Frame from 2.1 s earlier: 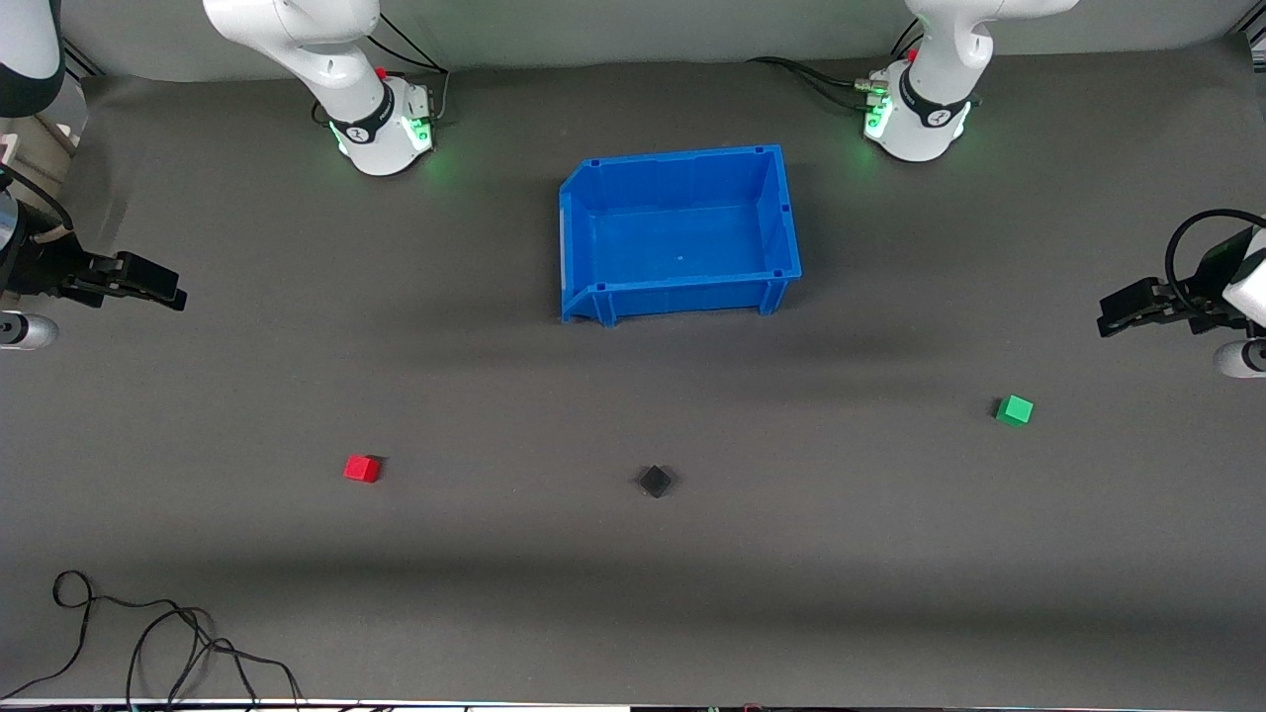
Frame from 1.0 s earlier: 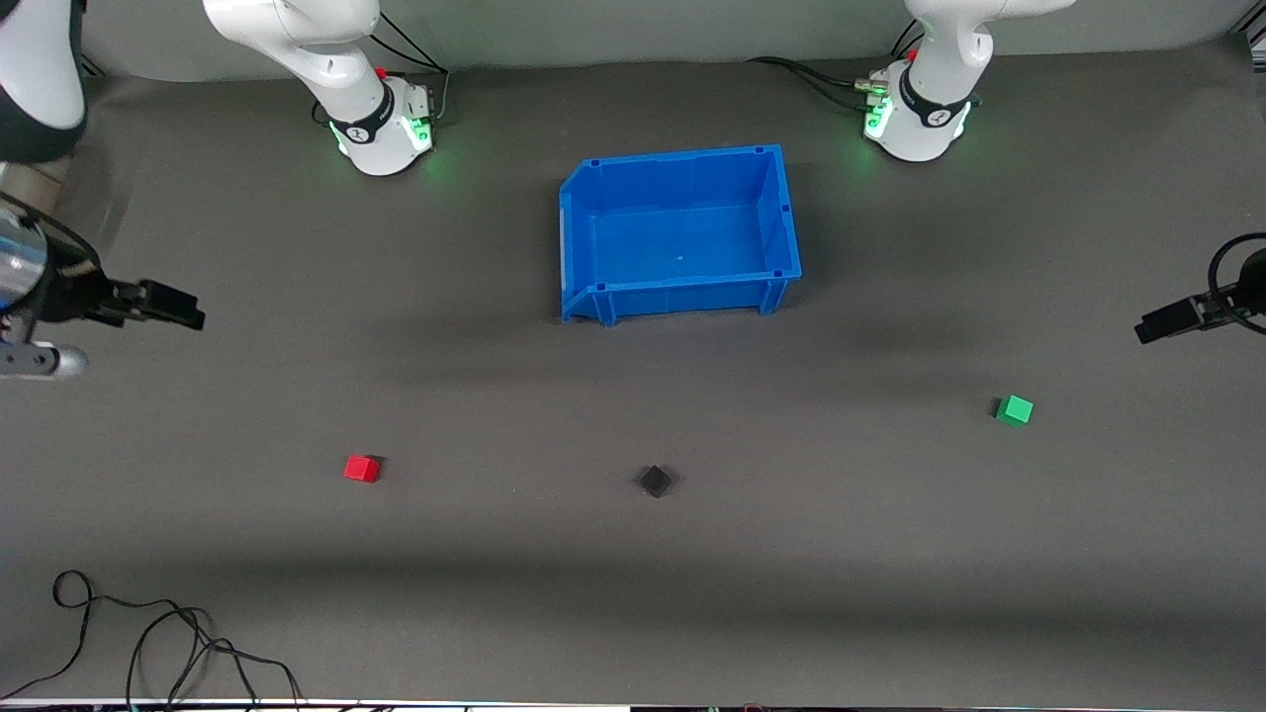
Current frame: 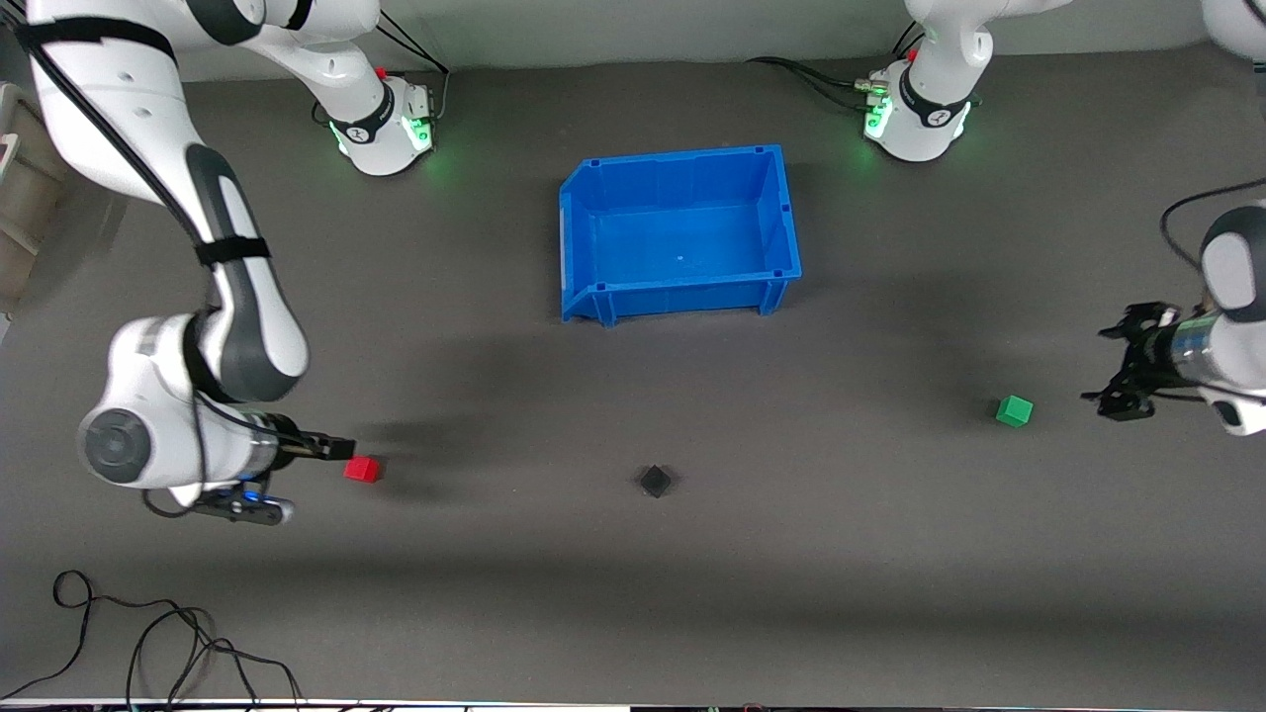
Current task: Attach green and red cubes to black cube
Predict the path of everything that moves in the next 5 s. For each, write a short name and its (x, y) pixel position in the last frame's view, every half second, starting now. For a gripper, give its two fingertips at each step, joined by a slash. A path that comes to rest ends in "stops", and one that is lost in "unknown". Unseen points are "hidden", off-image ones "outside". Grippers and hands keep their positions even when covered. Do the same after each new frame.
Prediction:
red cube: (362, 469) (362, 469) (362, 469) (362, 469) (366, 468) (378, 465) (435, 454) (530, 430) (530, 445) (550, 451) (594, 460)
green cube: (1015, 409) (1015, 409) (1015, 409) (1015, 409) (1015, 409) (1015, 409) (1017, 412) (1005, 432) (885, 449) (779, 469) (710, 485)
robot's left gripper: (1090, 394)/(1106, 336) (1041, 418)/(1054, 367) (1024, 433)/(1039, 385) (1017, 434)/(1035, 392) (1019, 431)/(1035, 398) (1017, 431)/(1032, 399) (1019, 426)/(1028, 407) (1014, 447)/(1018, 424) (894, 457)/(891, 434) (788, 482)/(781, 459) (710, 486)/(705, 464)
robot's right gripper: (293, 436)/(347, 445) (321, 460)/(371, 471) (331, 468)/(380, 479) (336, 469)/(383, 479) (353, 472)/(373, 477) (371, 464)/(388, 474) (436, 448)/(446, 467) (526, 422)/(532, 443) (528, 436)/(528, 458) (550, 441)/(545, 463) (600, 445)/(592, 467)

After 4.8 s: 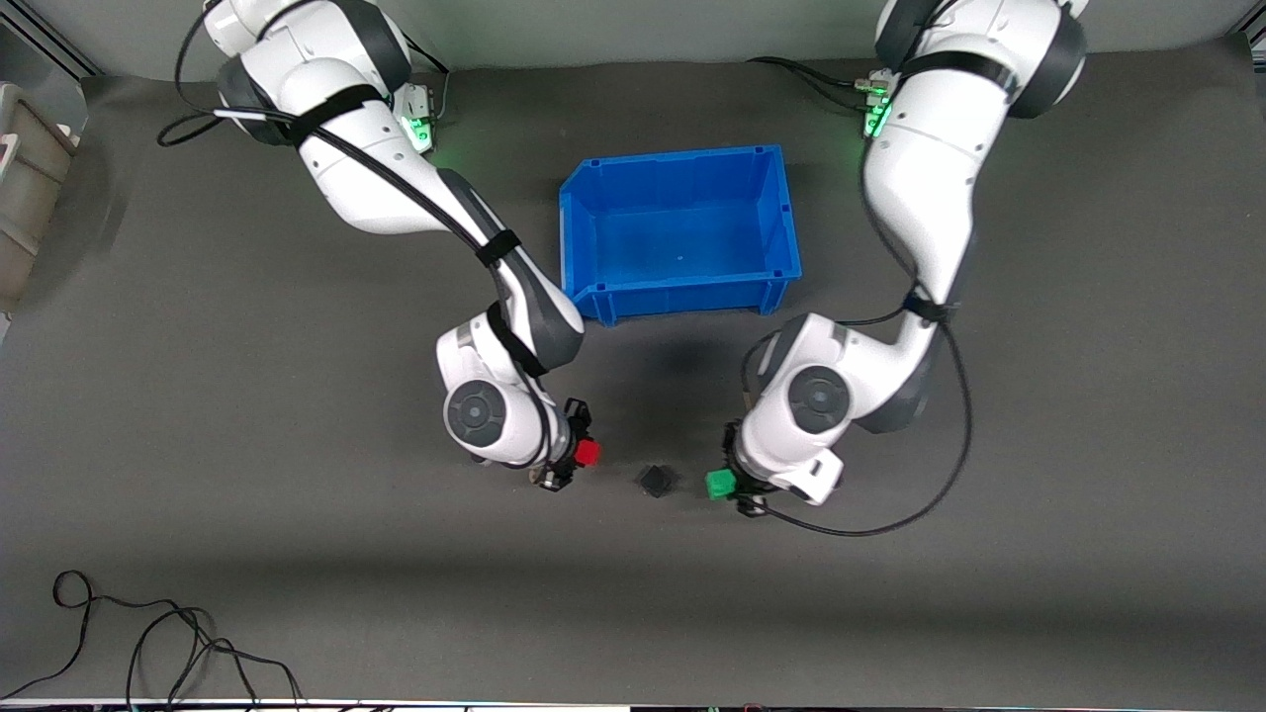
red cube: (586, 453) (608, 473) (628, 470) (633, 468) (637, 466) stops
green cube: (722, 483) (690, 491) (684, 496) (676, 488) (677, 484) (680, 482) stops
robot's left gripper: (734, 496)/(729, 473) (701, 506)/(698, 484) (695, 510)/(697, 488) (684, 501)/(688, 480) (687, 495)/(692, 475) (683, 499)/(690, 466) (687, 515)/(697, 465) (770, 526)/(785, 471) (917, 510)/(953, 459) (1003, 423)/(1064, 396) (1051, 339)/(1125, 324)
robot's right gripper: (585, 441)/(578, 463) (611, 464)/(602, 485) (634, 461)/(624, 482) (638, 457)/(630, 478) (640, 456)/(632, 476) (643, 454)/(635, 474) (656, 442)/(644, 476) (657, 416)/(648, 472) (557, 367)/(569, 434) (346, 313)/(399, 359) (195, 338)/(277, 338)

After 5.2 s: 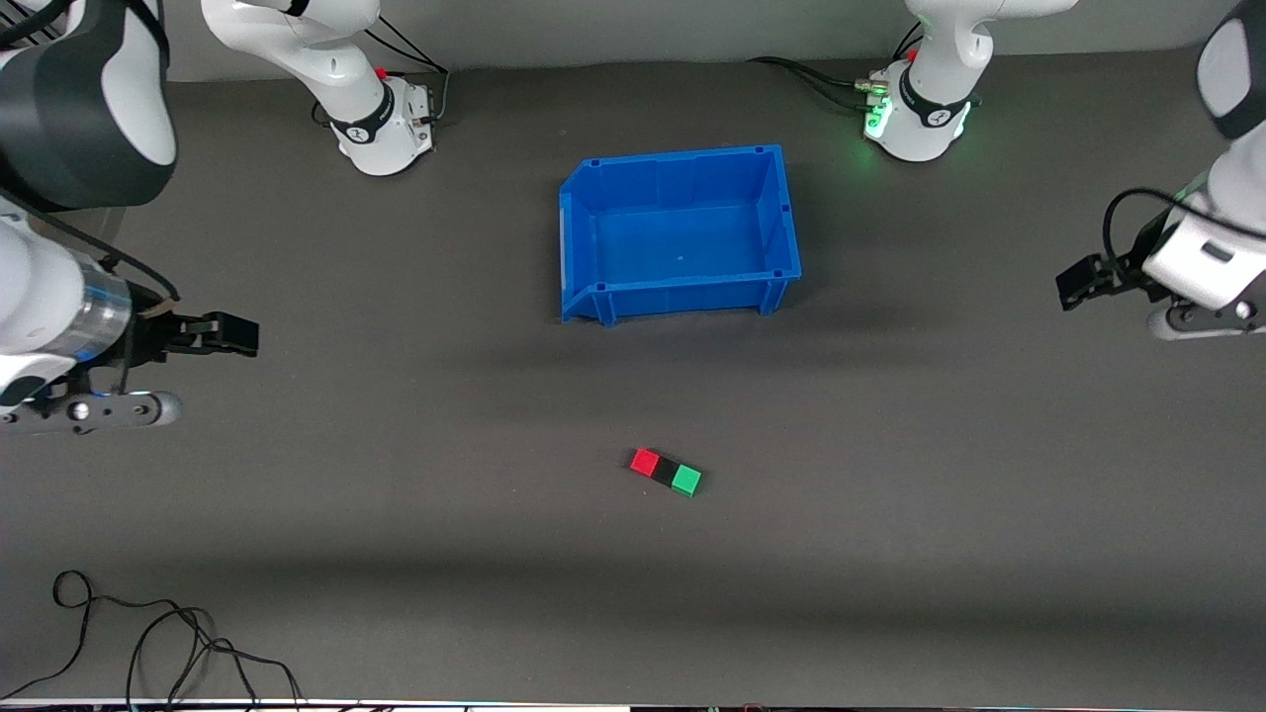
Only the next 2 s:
robot's left gripper: (1067, 304)/(1147, 296) (1093, 308)/(1181, 304) (1095, 313)/(1181, 311) stops
robot's right gripper: (171, 353)/(253, 348) (158, 353)/(241, 348) (148, 350)/(230, 346) (132, 330)/(212, 326) (115, 309)/(194, 305)

